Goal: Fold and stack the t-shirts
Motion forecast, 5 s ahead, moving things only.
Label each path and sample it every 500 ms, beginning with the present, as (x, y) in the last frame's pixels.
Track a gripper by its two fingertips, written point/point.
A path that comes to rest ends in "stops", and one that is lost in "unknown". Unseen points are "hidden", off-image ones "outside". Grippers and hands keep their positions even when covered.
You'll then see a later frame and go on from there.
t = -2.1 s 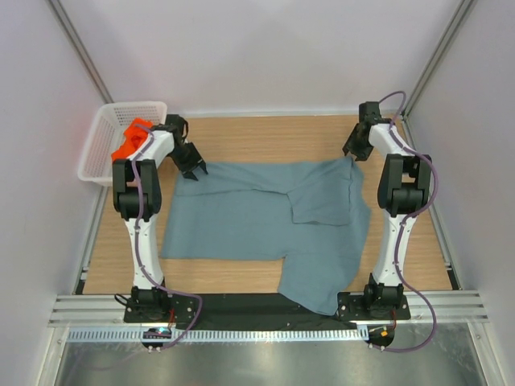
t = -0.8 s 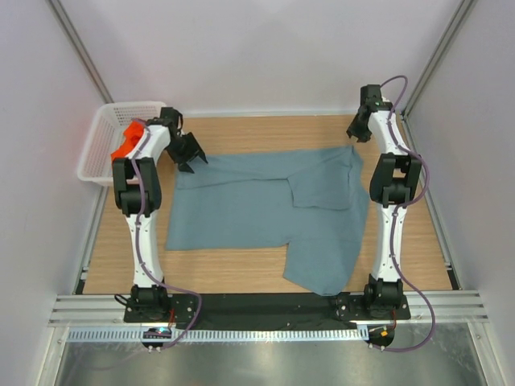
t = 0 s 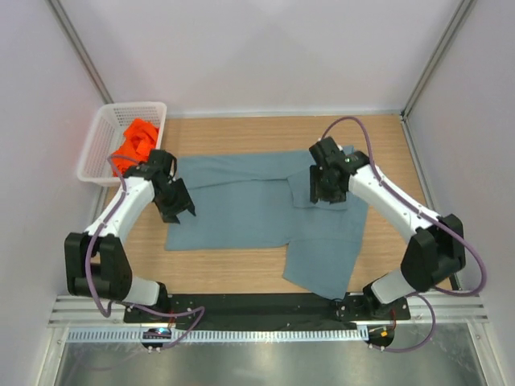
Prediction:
blue-grey t-shirt: (278, 209) (278, 209) (278, 209) (278, 209) (278, 209) (278, 209) (278, 209) (278, 208) (277, 202) (274, 191) (272, 185)
robot's left gripper: (181, 222)/(194, 215) (171, 252)/(178, 245) (169, 257)/(175, 249) (165, 256)/(171, 248) (171, 248)/(171, 248) (171, 246)/(171, 246) (171, 245)/(171, 245) (171, 244)/(171, 244) (168, 235)/(168, 235) (166, 217)/(166, 217) (169, 203)/(169, 203)
robot's right gripper: (315, 201)/(330, 201) (316, 235)/(331, 234) (324, 251)/(339, 250) (317, 252)/(332, 252) (316, 256)/(328, 256) (329, 254)/(343, 259) (338, 266)/(349, 271) (341, 266)/(341, 266) (344, 240)/(344, 240) (351, 204)/(351, 204) (348, 181)/(348, 181)

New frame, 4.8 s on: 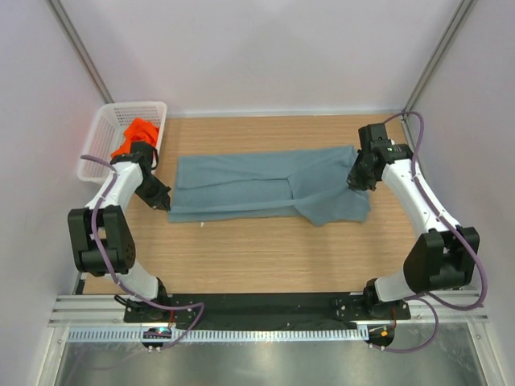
robot's left gripper: (168, 210)/(168, 210) (170, 195)/(170, 195) (172, 189)/(172, 189) (174, 184)/(174, 184) (170, 187)/(180, 178) (182, 199)/(191, 193) (183, 203)/(194, 197) (192, 199)/(204, 193) (197, 194)/(209, 188) stops
robot's right gripper: (351, 187)/(351, 187) (345, 170)/(345, 170) (342, 166)/(342, 166) (342, 165)/(342, 165) (340, 160)/(347, 163) (328, 184)/(338, 189) (320, 199)/(330, 205) (324, 196)/(334, 201) (325, 196)/(333, 201) (326, 190)/(326, 190) (306, 152)/(308, 153)

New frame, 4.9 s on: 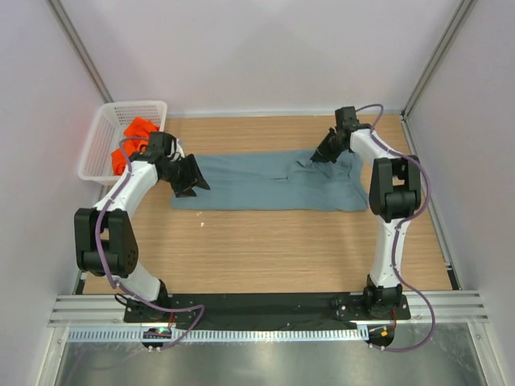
blue-grey t-shirt: (271, 181) (271, 181) (271, 181) (272, 181) (275, 178) (278, 176) (278, 178) (281, 183) (289, 196) stops
robot's left gripper: (198, 194)/(209, 188) (198, 194)/(209, 187) (199, 195)/(210, 188) (200, 197)/(211, 191) (200, 196)/(210, 190) (193, 187)/(204, 180) (174, 183)/(186, 176) (171, 191)/(182, 182) (173, 193)/(185, 185) (177, 200)/(188, 191) (177, 202)/(188, 193)
robot's right gripper: (311, 159)/(312, 159) (302, 139)/(309, 143) (326, 169)/(335, 171) (356, 205)/(364, 209) (366, 184)/(374, 187) (307, 140)/(320, 141) (228, 192)/(241, 188) (232, 203)/(244, 198) (273, 238)/(284, 232) (319, 163)/(336, 169) (319, 162)/(334, 171)

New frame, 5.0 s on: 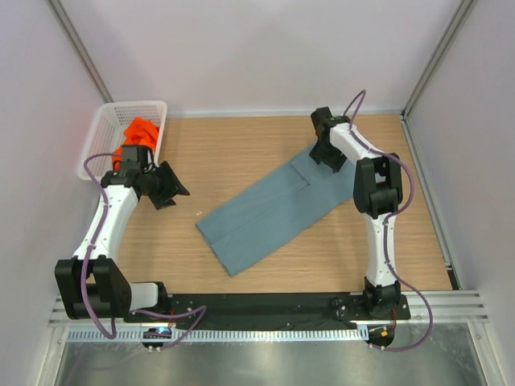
blue-grey t-shirt: (291, 199) (271, 196) (253, 204) (253, 204) (262, 195) (282, 180) stops
robot's left gripper: (177, 202)/(188, 193) (177, 207)/(189, 198) (179, 210)/(191, 201) (179, 208)/(191, 199) (184, 212)/(196, 204) (200, 219)/(213, 213) (231, 237)/(243, 233) (239, 246)/(250, 243) (240, 246)/(249, 244) (240, 247)/(249, 245) (242, 249)/(248, 248)
robot's right gripper: (319, 163)/(334, 172) (287, 148)/(305, 151) (253, 157)/(273, 155) (259, 199)/(281, 193) (276, 187)/(296, 182) (293, 175)/(314, 169) (299, 222)/(319, 221) (303, 250)/(320, 254) (303, 250)/(316, 255) (305, 251)/(315, 255) (306, 253)/(314, 255)

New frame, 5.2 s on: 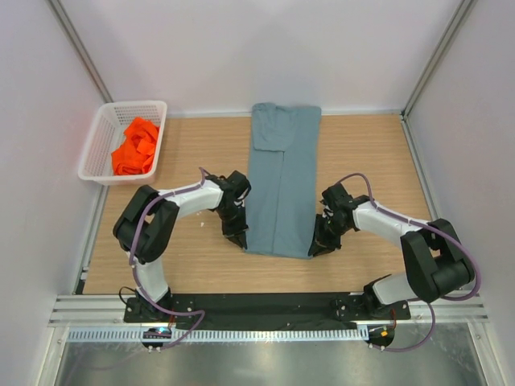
blue-grey t-shirt: (282, 180) (281, 185) (280, 189) (280, 191) (280, 175) (280, 168) (280, 164) (280, 163) stops
robot's left gripper: (246, 248)/(246, 248) (241, 254)/(241, 254) (239, 260)/(239, 260) (239, 260)/(239, 260) (243, 204)/(243, 204) (247, 184)/(247, 184) (249, 165)/(249, 165) (252, 166)/(252, 166) (252, 162)/(252, 162) (242, 156)/(250, 150) (244, 170)/(249, 168)
robot's right gripper: (309, 254)/(312, 255) (316, 257)/(316, 257) (314, 267)/(314, 267) (314, 263)/(314, 263) (316, 211)/(316, 211) (314, 184)/(314, 184) (315, 172)/(315, 172) (314, 171)/(315, 171) (313, 168)/(313, 168) (308, 154)/(314, 158) (308, 165)/(313, 168)

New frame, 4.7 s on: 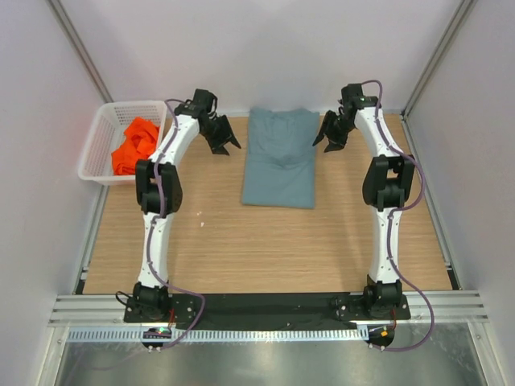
blue-grey t-shirt: (280, 159) (280, 159) (280, 161) (273, 184) (266, 196) stops
robot's left gripper: (232, 154)/(241, 147) (261, 182)/(263, 181) (250, 200)/(251, 199) (242, 227)/(243, 227) (236, 222)/(243, 222) (236, 208)/(239, 208) (233, 202)/(238, 201) (219, 215)/(232, 211) (219, 243)/(231, 237) (219, 244)/(230, 238) (223, 245)/(234, 239)
robot's right gripper: (312, 145)/(323, 151) (297, 192)/(297, 192) (302, 206)/(302, 206) (303, 233)/(304, 233) (299, 220)/(306, 221) (287, 200)/(288, 200) (298, 194)/(300, 195) (303, 212)/(313, 214) (298, 238)/(308, 241) (301, 241)/(302, 241) (301, 241)/(301, 241)

